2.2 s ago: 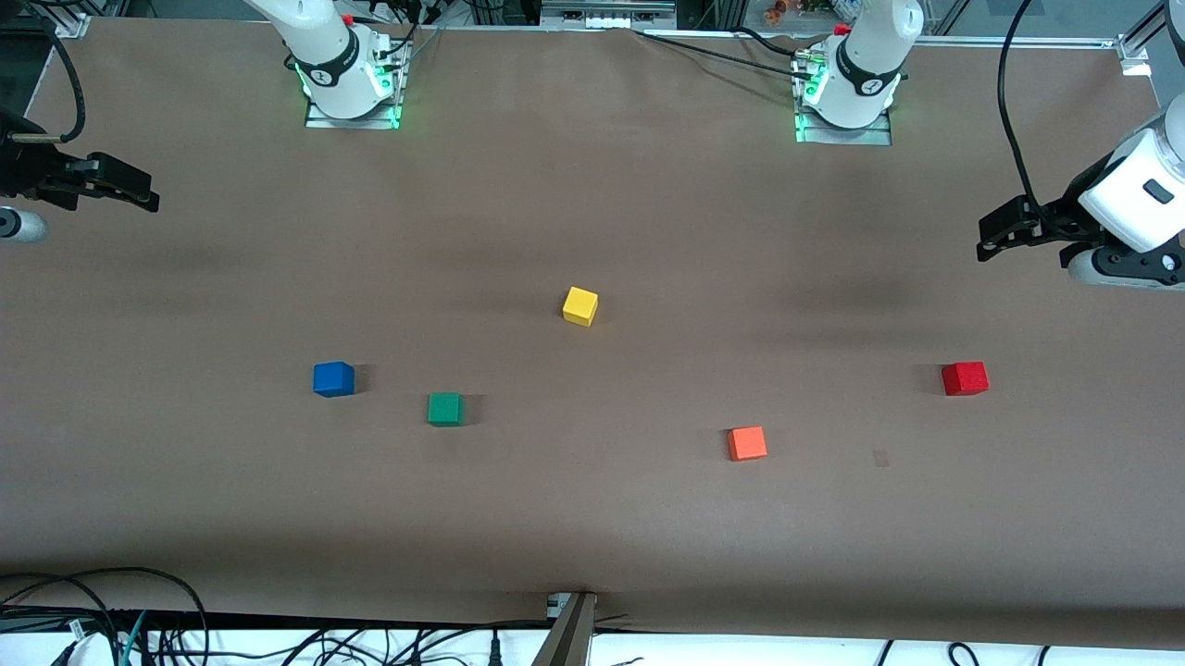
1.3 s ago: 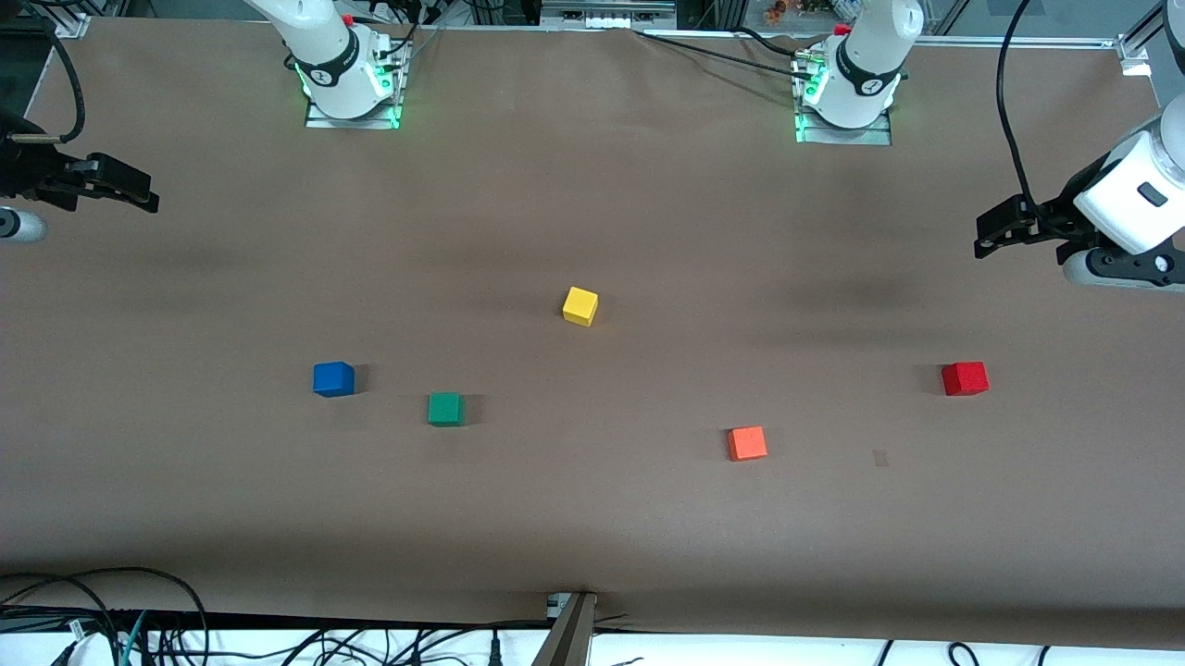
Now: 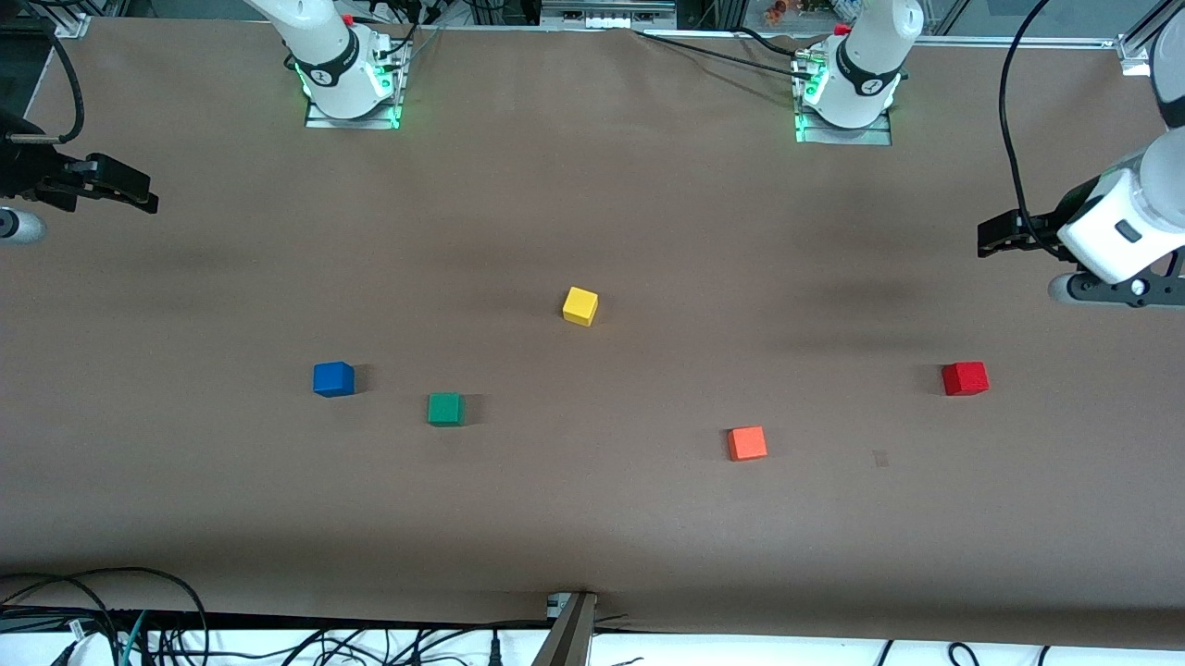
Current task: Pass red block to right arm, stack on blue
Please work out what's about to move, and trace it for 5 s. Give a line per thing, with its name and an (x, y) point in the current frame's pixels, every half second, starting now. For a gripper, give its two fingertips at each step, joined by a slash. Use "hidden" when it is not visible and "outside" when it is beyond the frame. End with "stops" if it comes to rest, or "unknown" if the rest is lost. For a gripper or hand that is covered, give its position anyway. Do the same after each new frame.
red block: (965, 379) (965, 379) (965, 379) (965, 379) (965, 379) (947, 390) (905, 400) (820, 389) (724, 371) (637, 354) (575, 344)
robot's left gripper: (982, 248)/(1056, 252) (977, 286)/(1043, 287) (968, 344)/(1026, 347) (946, 369)/(999, 374) (944, 377)/(988, 381) (936, 387)/(967, 391) (886, 393)/(916, 406) (809, 375)/(831, 400) (713, 357)/(724, 389) (635, 339)/(641, 375) (560, 326)/(564, 362)
robot's right gripper: (78, 205)/(152, 207) (77, 205)/(151, 207) (77, 205)/(151, 207) (78, 207)/(152, 209) (77, 214)/(152, 216) (87, 221)/(161, 223) (129, 236)/(195, 235) (244, 252)/(288, 244) (353, 279)/(370, 267) (434, 315)/(427, 304) (508, 320)/(497, 312)

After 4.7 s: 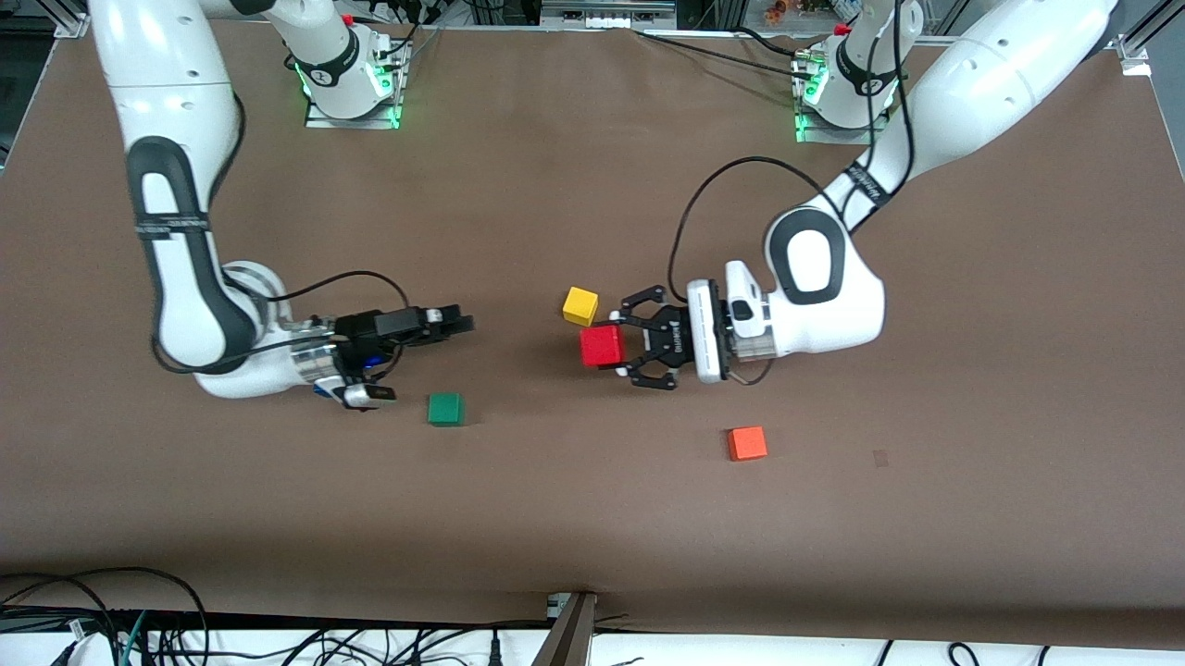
red block: (602, 346) (553, 342) (538, 336) (527, 332) (526, 334) (489, 344) (401, 366) (324, 382) (295, 383) (305, 377) (304, 373)
robot's left gripper: (597, 329)/(602, 366) (548, 326)/(552, 362) (531, 318)/(535, 354) (523, 313)/(526, 350) (521, 314)/(524, 352) (533, 305)/(538, 372) (632, 318)/(627, 386) (712, 289)/(701, 351) (803, 216)/(810, 272) (878, 218)/(917, 260) (913, 239)/(979, 255)
robot's right gripper: (473, 320)/(461, 310) (521, 320)/(511, 312) (536, 323)/(529, 315) (542, 326)/(536, 319) (543, 327)/(538, 322) (512, 340)/(511, 335) (402, 366)/(415, 357) (308, 386)/(336, 372) (277, 387)/(307, 377) (286, 376)/(318, 370) (289, 374)/(321, 369)

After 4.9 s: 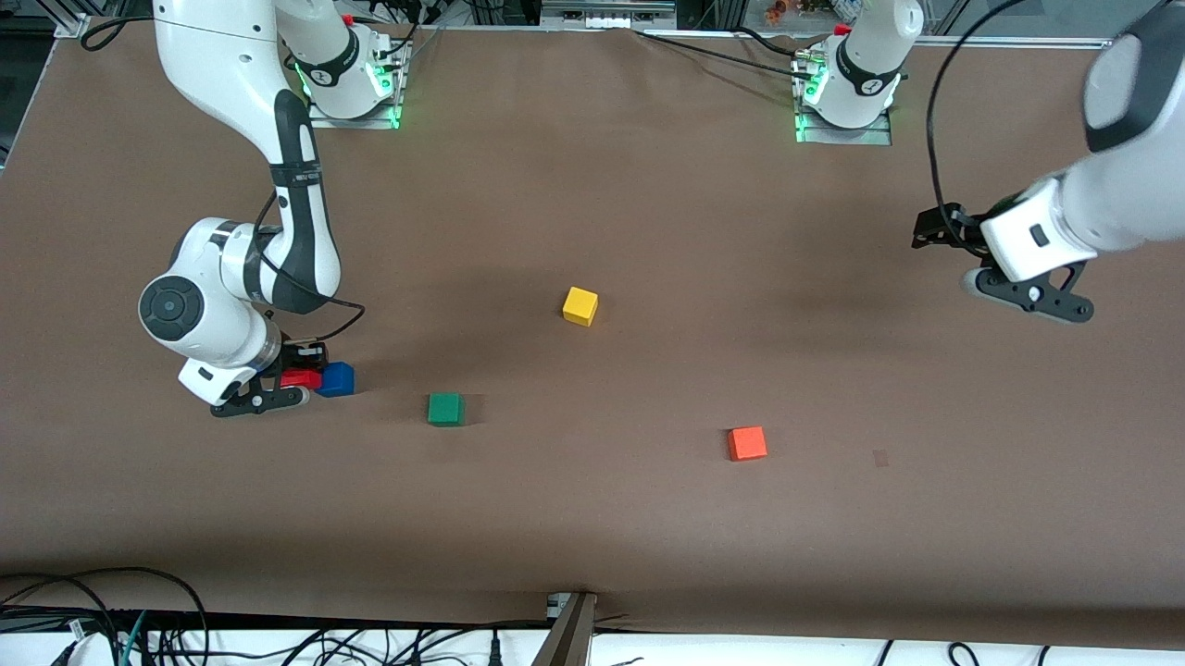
robot's left gripper: (917, 240)/(980, 261) (976, 240)/(1047, 246) (988, 248)/(1061, 244) stops
robot's right gripper: (286, 374)/(318, 369) (300, 375)/(331, 371) (305, 373)/(337, 369) (305, 372)/(336, 367) (293, 373)/(343, 366) (289, 380)/(342, 372) (256, 370)/(311, 362) (235, 353)/(293, 346) (203, 323)/(264, 318) (130, 238)/(198, 232) (75, 177)/(154, 174)

